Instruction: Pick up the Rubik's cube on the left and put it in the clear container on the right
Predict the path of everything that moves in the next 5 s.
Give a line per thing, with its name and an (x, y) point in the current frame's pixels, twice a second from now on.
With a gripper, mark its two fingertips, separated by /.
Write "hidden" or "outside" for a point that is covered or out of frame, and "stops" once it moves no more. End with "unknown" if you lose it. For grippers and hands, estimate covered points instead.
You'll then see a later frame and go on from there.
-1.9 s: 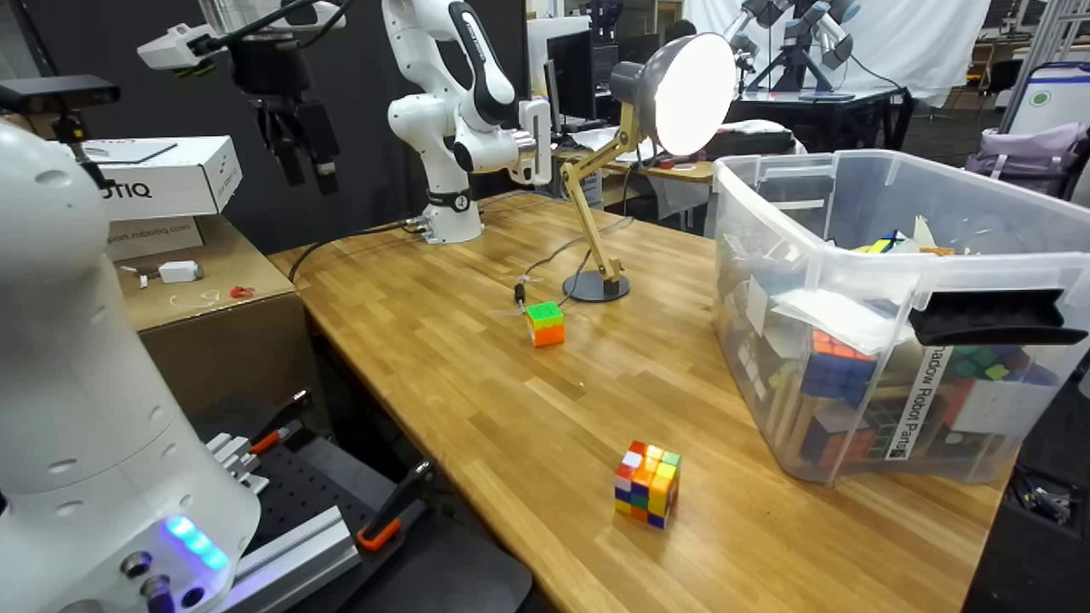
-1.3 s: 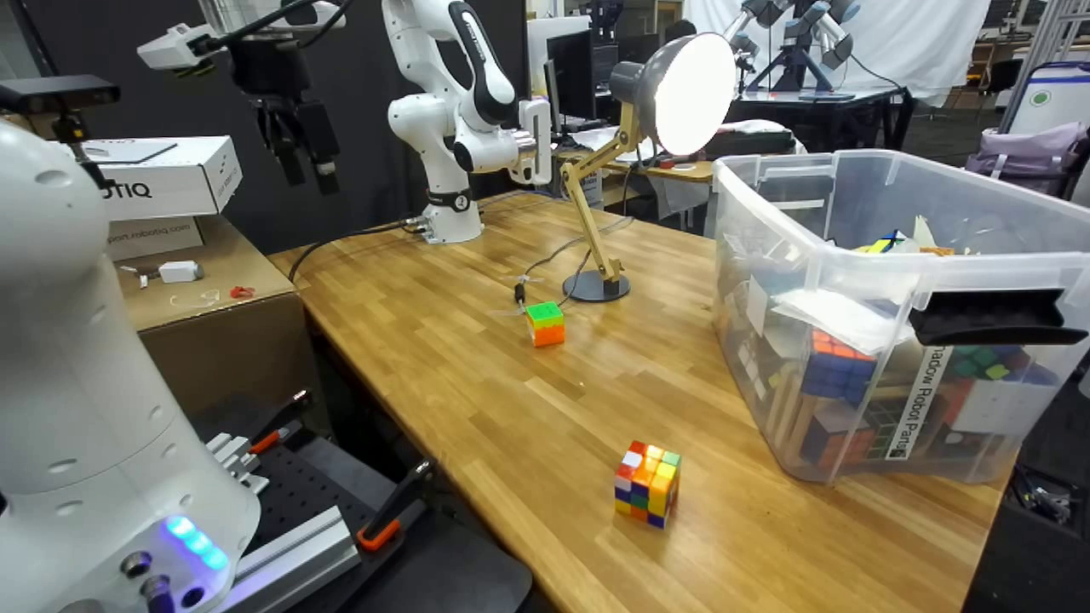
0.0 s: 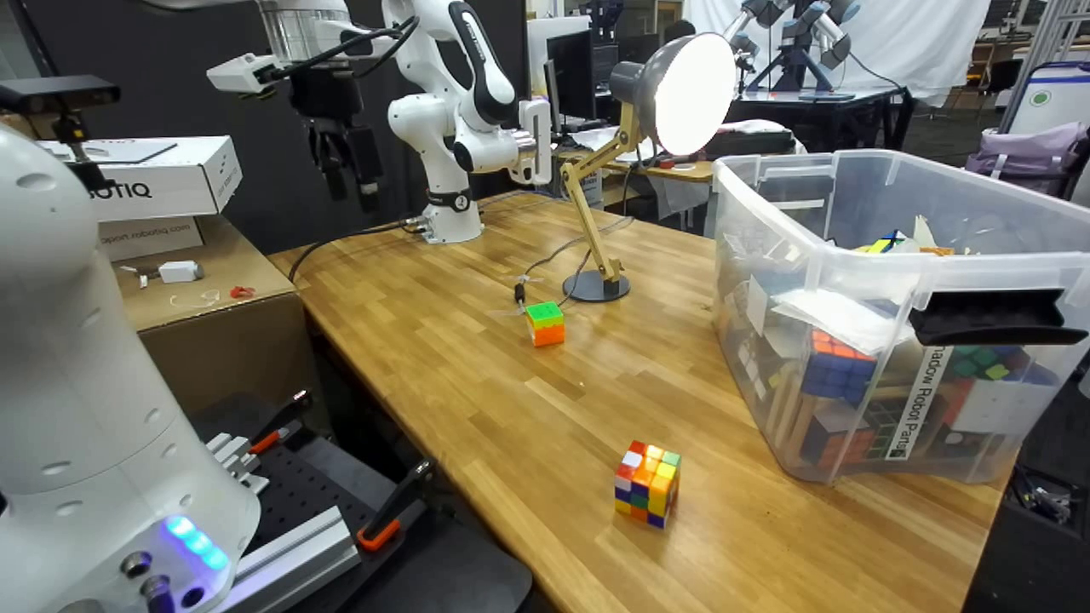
black robot gripper: (371, 208)/(339, 198) (442, 211)/(417, 200) (463, 212)/(442, 202) (472, 217)/(451, 205) (481, 222)/(459, 209) (491, 232)/(471, 216) (502, 242)/(484, 224) (513, 255)/(496, 234) (519, 293)/(502, 271) (535, 306)/(518, 287) (550, 314)/(533, 294)

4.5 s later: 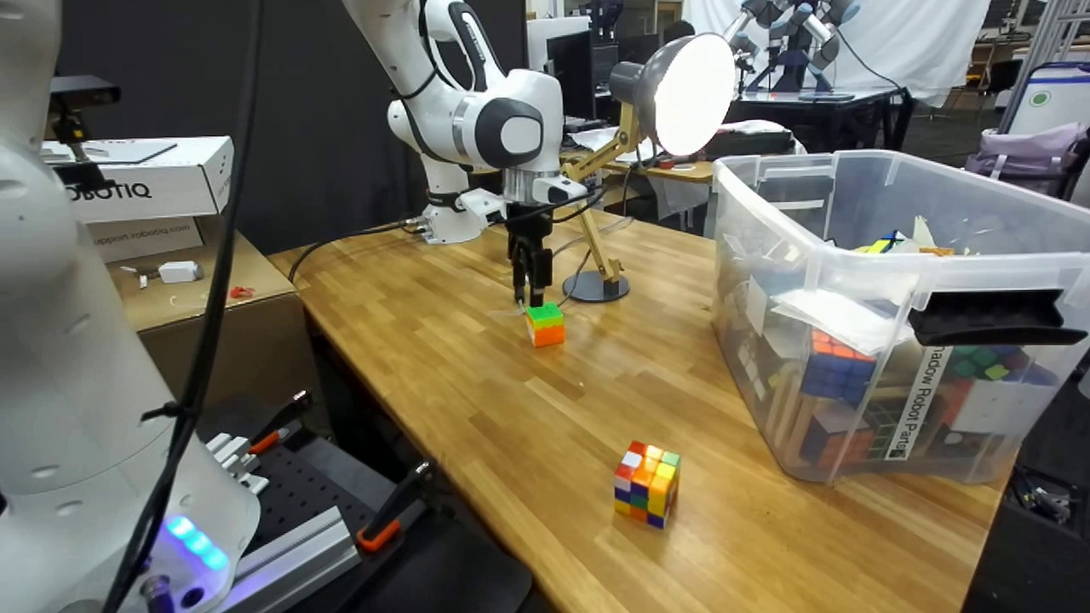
green and orange Rubik's cube: (545, 324) (545, 324) (545, 323) (545, 322) (545, 321) (541, 309) (522, 269) (517, 252) (545, 230) (555, 224) (565, 219)
black robot gripper: (536, 306)/(519, 288) (551, 314)/(534, 294) (553, 319)/(539, 299) (555, 323)/(543, 303) (557, 326)/(547, 306) (555, 315)/(543, 294) (535, 274)/(525, 255) (527, 255)/(518, 236) (552, 233)/(550, 211) (558, 229)/(564, 205) (565, 225)/(577, 200)

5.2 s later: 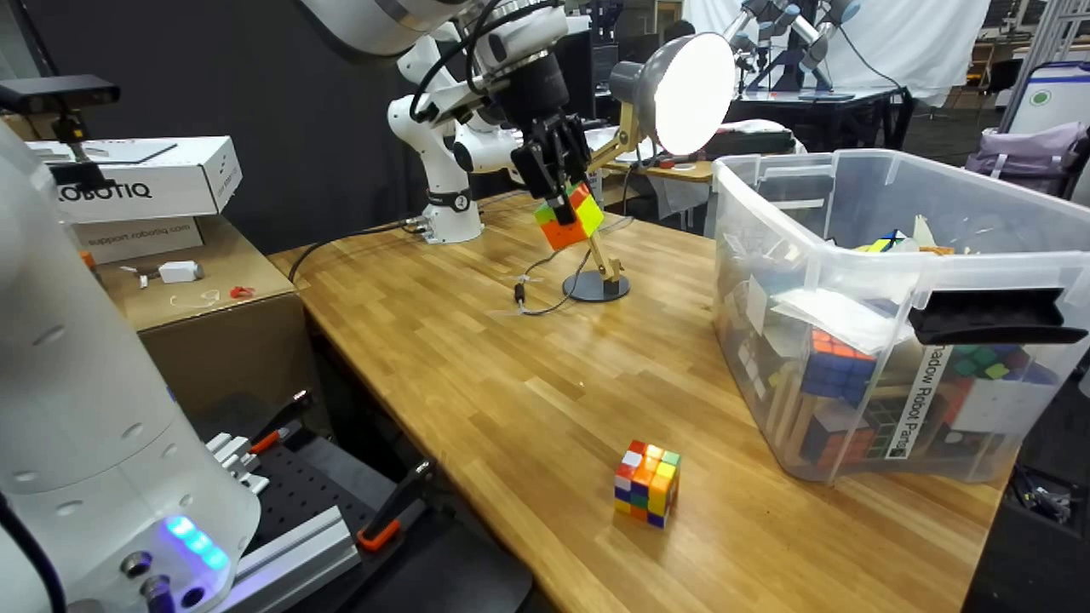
green and orange Rubik's cube: (569, 216) (691, 168) (787, 136) (840, 128) (890, 115) (873, 124) (856, 137) (849, 150) (840, 160) (834, 215) (836, 285)
black robot gripper: (567, 223)/(582, 198) (692, 173)/(705, 144) (789, 142)/(804, 110) (838, 139)/(864, 102) (885, 129)/(921, 90) (867, 134)/(909, 102) (847, 143)/(895, 120) (838, 154)/(890, 134) (828, 163)/(881, 143) (814, 160)/(870, 149) (784, 147)/(846, 145)

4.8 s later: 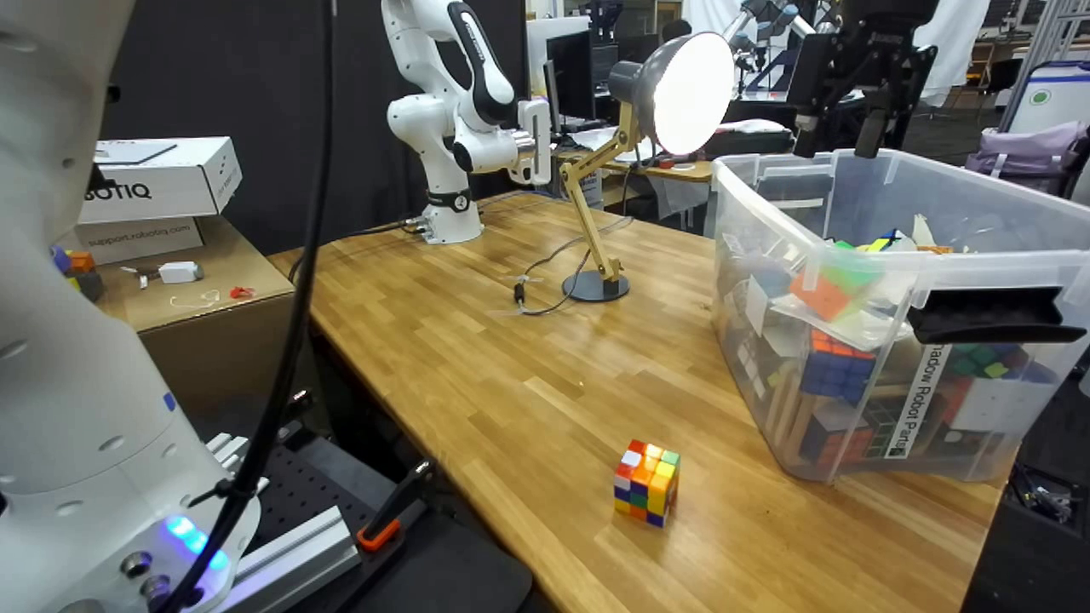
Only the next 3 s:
desk lamp with wooden arm: (644, 157) (643, 155) (641, 154) (638, 155) (624, 163) (610, 171) (601, 175)
black robot gripper: (802, 155)/(865, 155) (757, 135)/(818, 131) (711, 115)/(770, 108) (669, 103)/(727, 92) (642, 126)/(702, 112) (614, 150)/(677, 131) (598, 163)/(663, 143)

